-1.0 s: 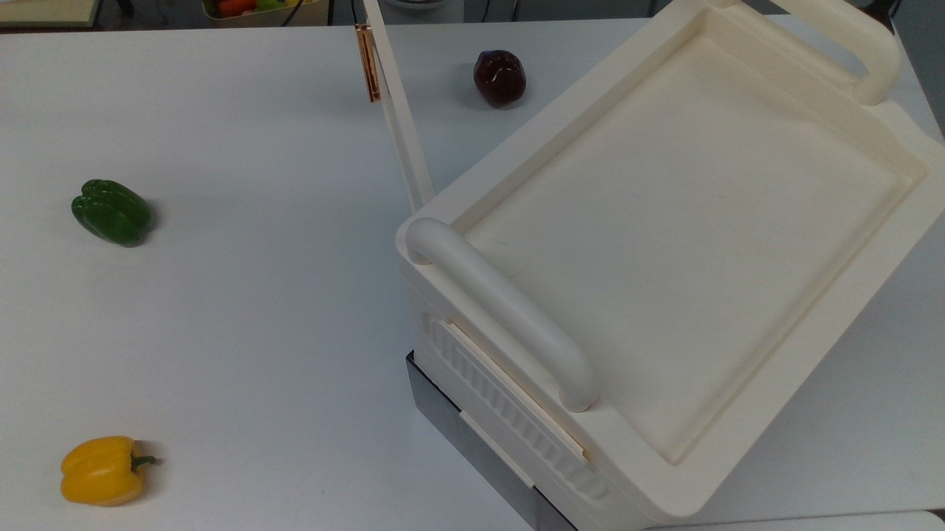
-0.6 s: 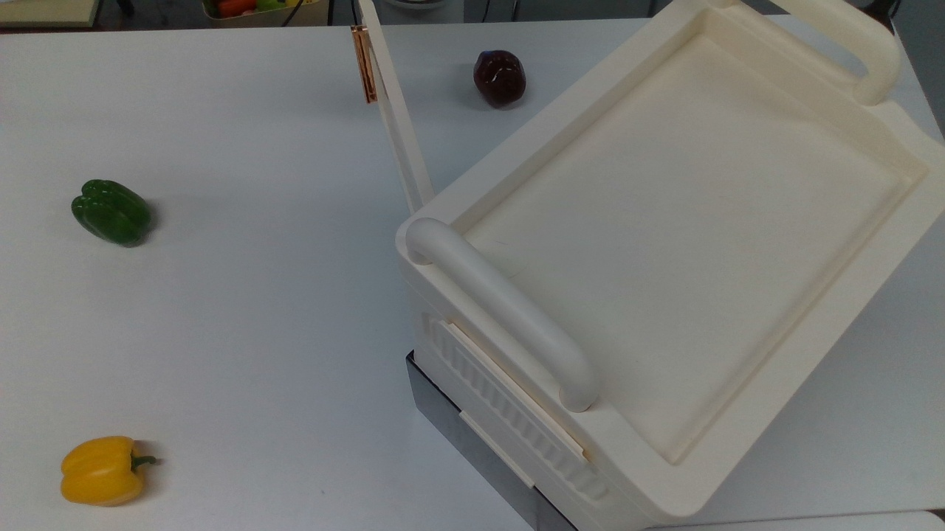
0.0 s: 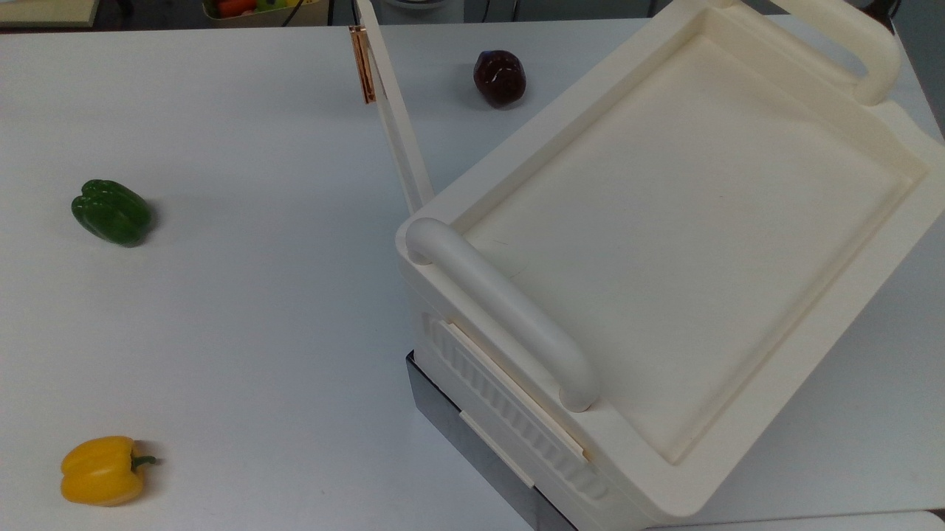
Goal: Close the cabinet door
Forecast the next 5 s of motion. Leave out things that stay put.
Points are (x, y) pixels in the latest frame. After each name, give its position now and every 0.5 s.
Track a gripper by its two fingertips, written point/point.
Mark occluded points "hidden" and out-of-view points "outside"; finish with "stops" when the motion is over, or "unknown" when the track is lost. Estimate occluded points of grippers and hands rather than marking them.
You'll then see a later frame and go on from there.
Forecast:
white cabinet door with copper handle: (391, 112) (390, 112) (390, 112) (388, 112) (396, 111) (464, 106) (505, 110) (534, 115) hidden hidden hidden
gripper: outside outside (241, 19)/(242, 19) (253, 74)/(254, 74) (319, 110)/(319, 110) (414, 111)/(414, 110) (487, 102)/(489, 100) (546, 99)/(547, 98) (585, 122)/(587, 121) (593, 141)/(595, 139) (576, 137)/(577, 136)

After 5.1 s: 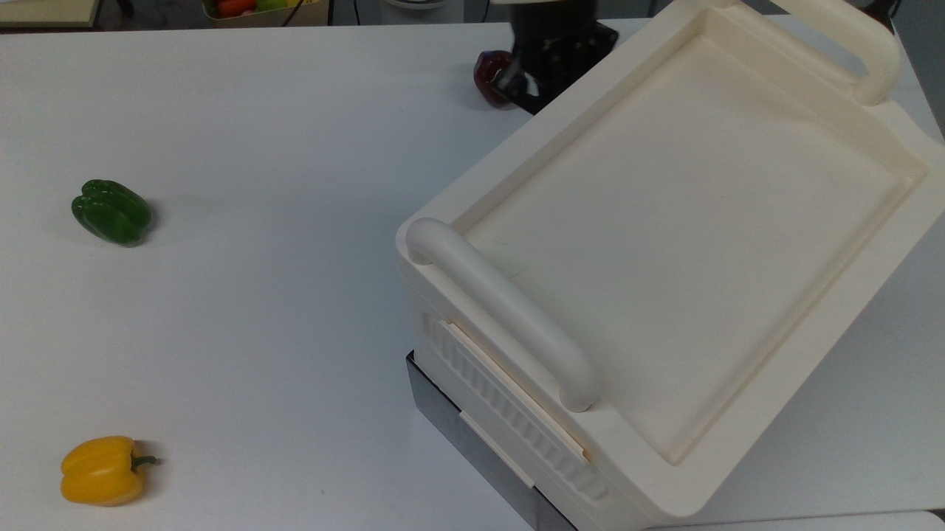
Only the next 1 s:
gripper: (557, 132)/(558, 132) (352, 92)/(357, 91) (248, 65)/(289, 69)

